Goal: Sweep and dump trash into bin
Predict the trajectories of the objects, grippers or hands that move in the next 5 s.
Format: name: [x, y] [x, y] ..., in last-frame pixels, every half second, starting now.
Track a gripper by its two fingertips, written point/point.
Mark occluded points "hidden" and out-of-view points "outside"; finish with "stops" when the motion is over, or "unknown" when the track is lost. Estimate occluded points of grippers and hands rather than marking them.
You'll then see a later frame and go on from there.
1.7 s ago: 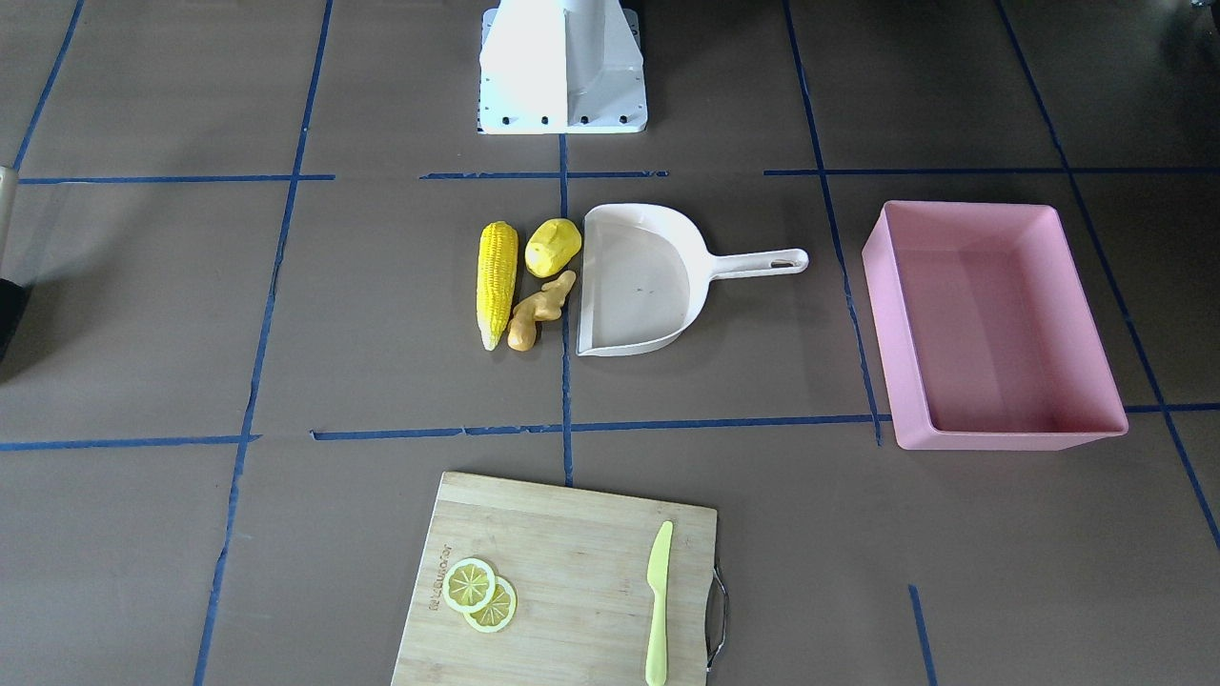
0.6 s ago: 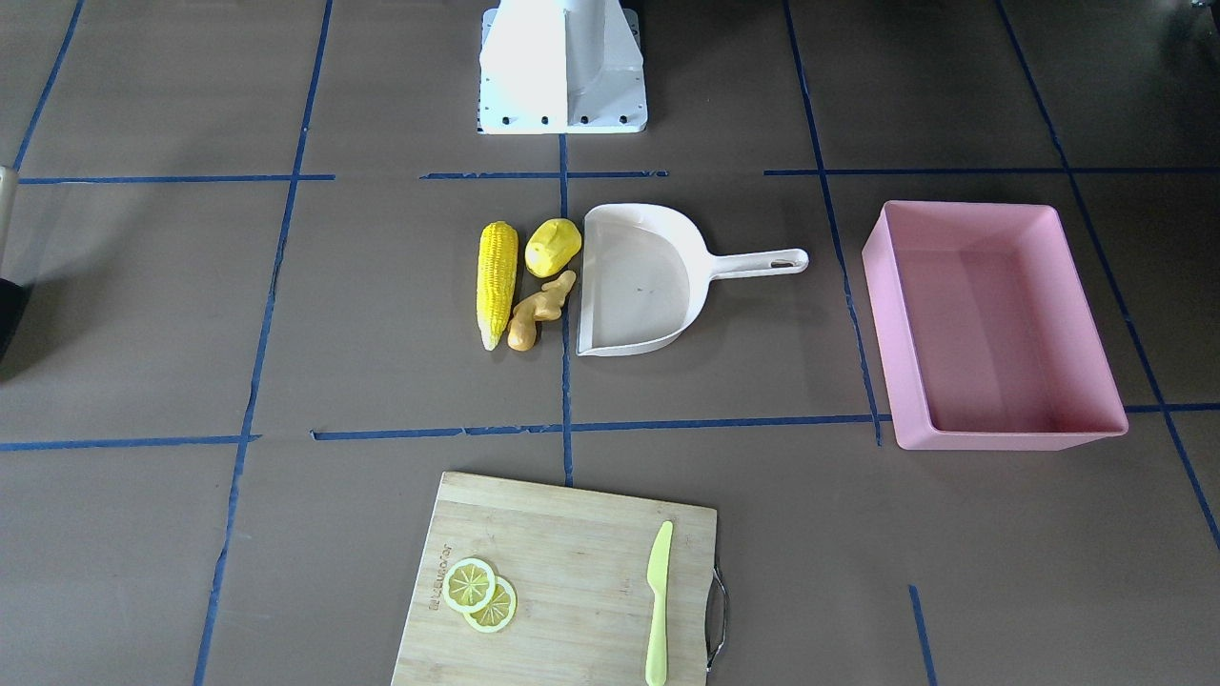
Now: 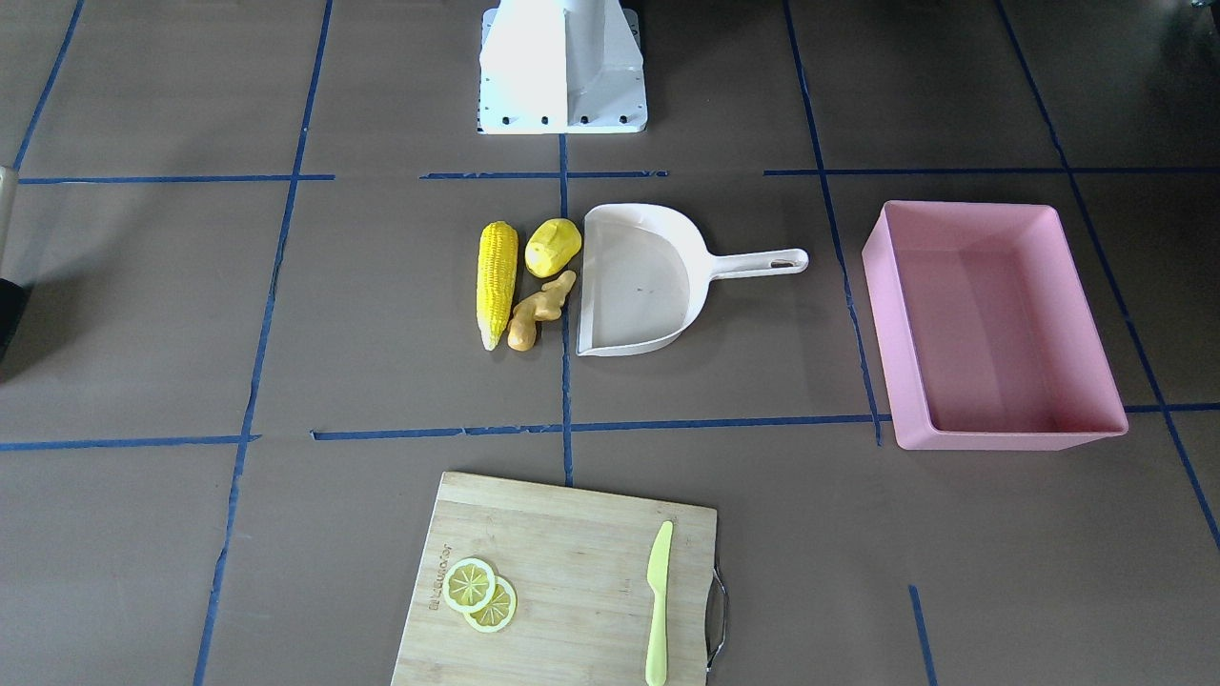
white brush with black bristles: [4, 282] [4, 282] [4, 282] [4, 282] [4, 282] [4, 282] [4, 282] [4, 282] [8, 282] [27, 284] [47, 286]
robot's left gripper: outside [1182, 275]/[1119, 236] [1073, 321]/[1009, 264] [928, 321]/[884, 257] [849, 305]/[819, 242] [809, 304]/[783, 242] [784, 302]/[761, 241] [766, 295]/[746, 235] [745, 280]/[728, 220] [758, 274]/[750, 216] [752, 276]/[748, 220]
robot's right gripper: outside outside [2, 220]/outside outside [9, 202]/outside [26, 194]/outside [29, 201]/outside [42, 209]/outside [45, 215]/[4, 210] [45, 215]/[27, 214] [86, 203]/[67, 205]

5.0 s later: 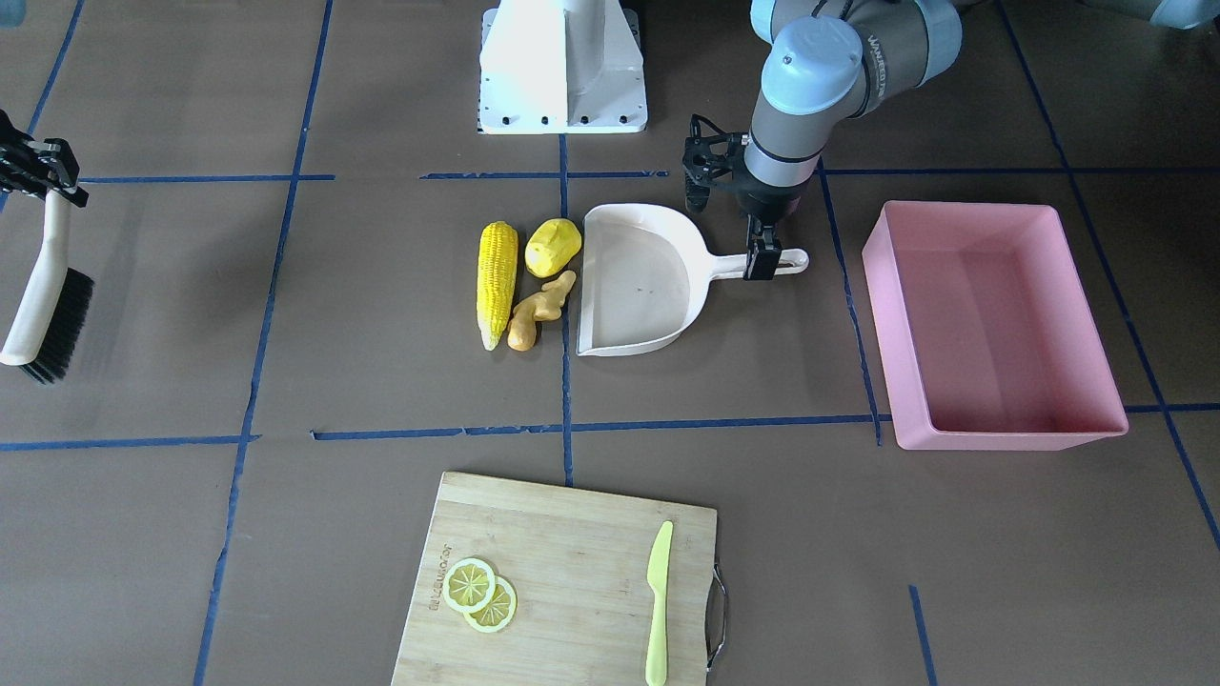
white brush with black bristles: [48, 286] [121, 279] [195, 272] [266, 266] [325, 264] [369, 255] [413, 245] [437, 238] [456, 233] [468, 237] [481, 240]
yellow corn cob: [496, 284] [496, 284] [496, 284] [496, 284] [496, 284] [496, 284] [496, 284] [496, 284] [497, 284] [507, 285] [521, 284]
robot's left gripper: [752, 277]/[748, 220] [754, 288]/[751, 232] [751, 288]/[749, 235] [751, 289]/[750, 242] [753, 288]/[752, 255] [749, 286]/[749, 267] [747, 286]/[747, 267] [746, 286]/[745, 267] [742, 289]/[742, 271] [741, 296]/[741, 278] [734, 300]/[733, 282]
robot's right gripper: [88, 203]/[70, 205] [140, 189]/[121, 193] [216, 177]/[198, 182] [280, 176]/[262, 180] [338, 177]/[321, 181] [381, 166]/[364, 170] [421, 160]/[403, 164] [444, 151]/[426, 154] [461, 148]/[443, 150] [474, 153]/[456, 156] [485, 153]/[468, 156]

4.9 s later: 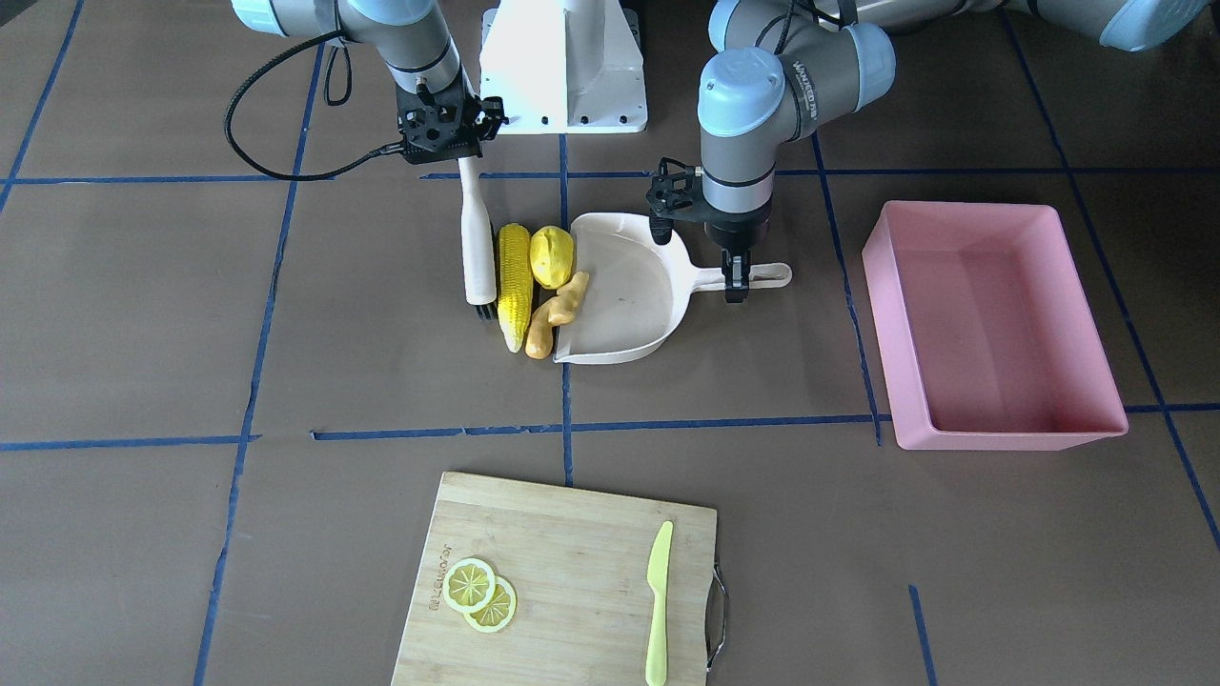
white dustpan: [640, 286] [631, 286] [622, 286] [618, 286] [617, 285] [615, 286] [626, 293] [731, 294] [851, 295] [969, 289] [1087, 282]
white brush with black bristles: [477, 240] [496, 240] [516, 240] [509, 240] [475, 238] [436, 232] [374, 229] [325, 245] [277, 263] [249, 266] [224, 267]
yellow corn cob: [515, 286] [543, 279] [571, 272] [586, 269] [584, 268] [579, 268] [586, 272] [695, 272] [819, 272] [937, 267] [1055, 261]
yellow lemon: [551, 255] [578, 254] [606, 252] [621, 252] [620, 251] [616, 250] [622, 251] [725, 251] [842, 250] [960, 244] [1078, 238]
tan ginger root: [555, 314] [562, 322] [568, 330] [573, 332] [571, 328] [568, 327] [581, 339] [701, 344] [837, 347] [954, 335] [1071, 322]
robot's left gripper: [736, 301]/[736, 282] [728, 299]/[727, 281] [716, 298]/[715, 279] [713, 297]/[712, 278] [715, 296]/[715, 278] [706, 291]/[704, 273] [727, 292]/[721, 271] [819, 283]/[808, 260] [958, 268]/[941, 246] [1129, 256]/[1108, 236] outside/[1200, 232]
robot's right gripper: [481, 153]/[464, 155] [501, 155]/[483, 158] [521, 156]/[503, 160] [524, 157]/[506, 160] [492, 145]/[472, 147] [460, 137]/[440, 138] [407, 134]/[386, 134] [378, 148]/[357, 147] [332, 169]/[310, 167] [284, 173]/[263, 170] [278, 174]/[256, 171]

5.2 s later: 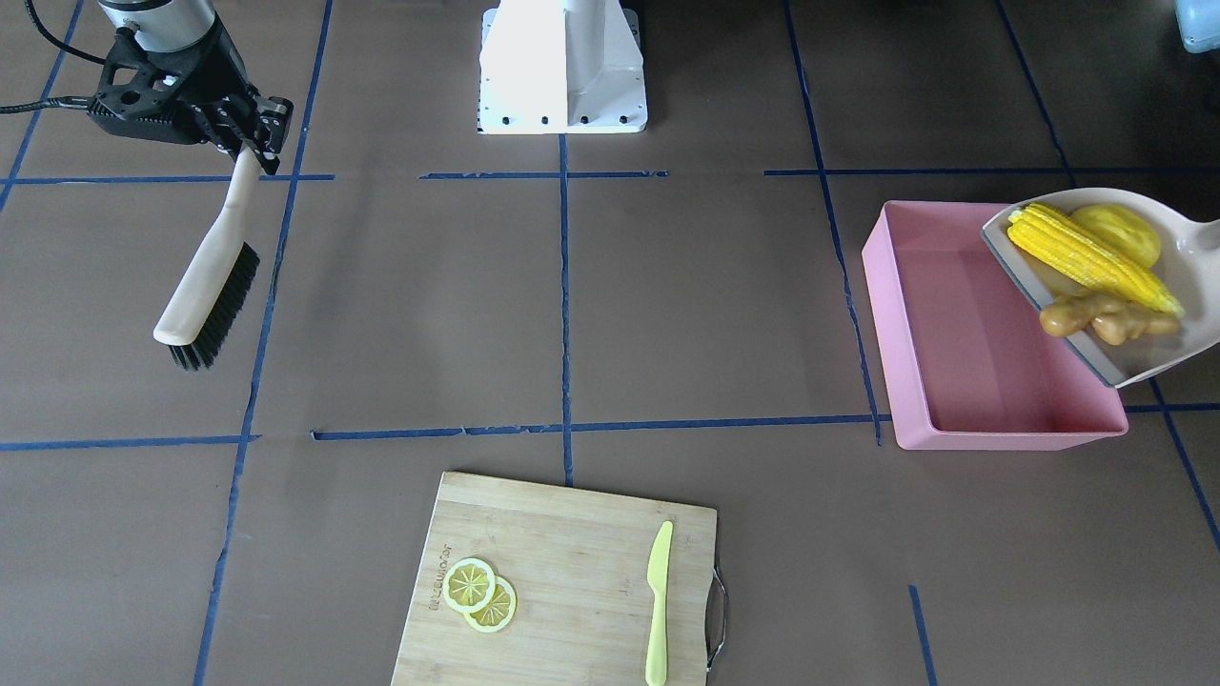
white dustpan: [1125, 280] [1152, 279] [1168, 279] [1160, 280] [1108, 282] [1053, 283] [909, 278] [756, 268] [681, 259] [674, 268] [669, 275]
white brush with black bristles: [215, 267] [215, 267] [216, 267] [217, 267] [216, 267] [214, 267] [189, 268] [145, 268] [87, 267] [61, 269] [42, 273]
yellow corn cob: [1092, 259] [1121, 261] [1088, 276] [929, 317] [916, 319] stops
yellow lemon: [1115, 236] [1155, 240] [1145, 243] [1033, 246] [988, 247] [948, 249] [936, 250] stops
tan ginger root: [1108, 318] [1096, 305] [1052, 294] [940, 288] stops
robot's left gripper: outside outside outside outside outside outside [1039, 292]/[1031, 269] [842, 279]/[841, 257] [777, 270]/[775, 250] [765, 272]/[762, 253] [762, 273]/[759, 253]
robot's right gripper: [278, 174]/[256, 171] [278, 174]/[256, 171] [279, 173]/[257, 171] [280, 173]/[258, 170] [280, 172]/[258, 170] [278, 173]/[256, 170] [268, 174]/[246, 171] [203, 171]/[180, 169] [135, 165]/[111, 162] [94, 160]/[70, 157] [94, 168]/[72, 167]

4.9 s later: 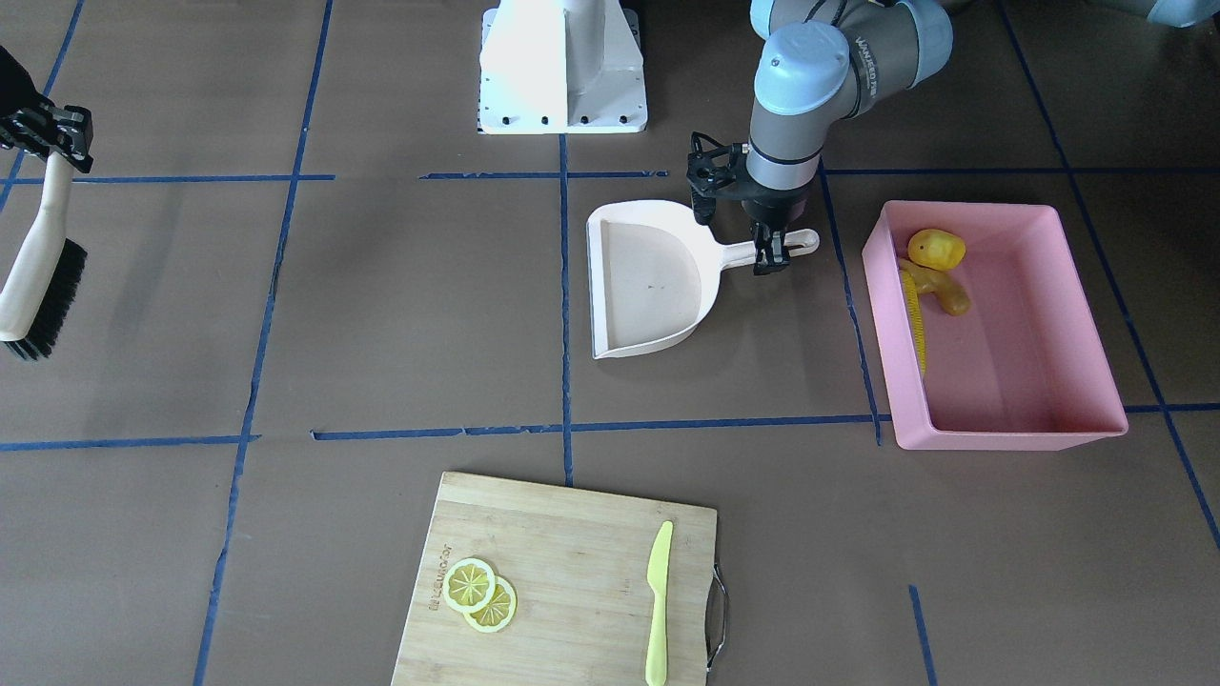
white brush with black bristles: [42, 271] [42, 281] [44, 290] [48, 297] [55, 301] [66, 301] [71, 295] stops
robot's left gripper: [763, 273]/[760, 254] [761, 275]/[757, 251] [759, 277]/[755, 248] [774, 291]/[764, 236] [846, 309]/[831, 252] [899, 315]/[883, 255] [915, 319]/[898, 258] [1013, 327]/[980, 265] [1218, 311]/[1150, 252] outside outside
robot's right gripper: [92, 169]/[70, 167] [90, 179]/[69, 177] [88, 193]/[68, 191] [90, 197]/[69, 196] [95, 212]/[75, 212] [101, 212]/[82, 213] [104, 212]/[84, 213] [117, 209]/[59, 212] [58, 213]/outside outside outside

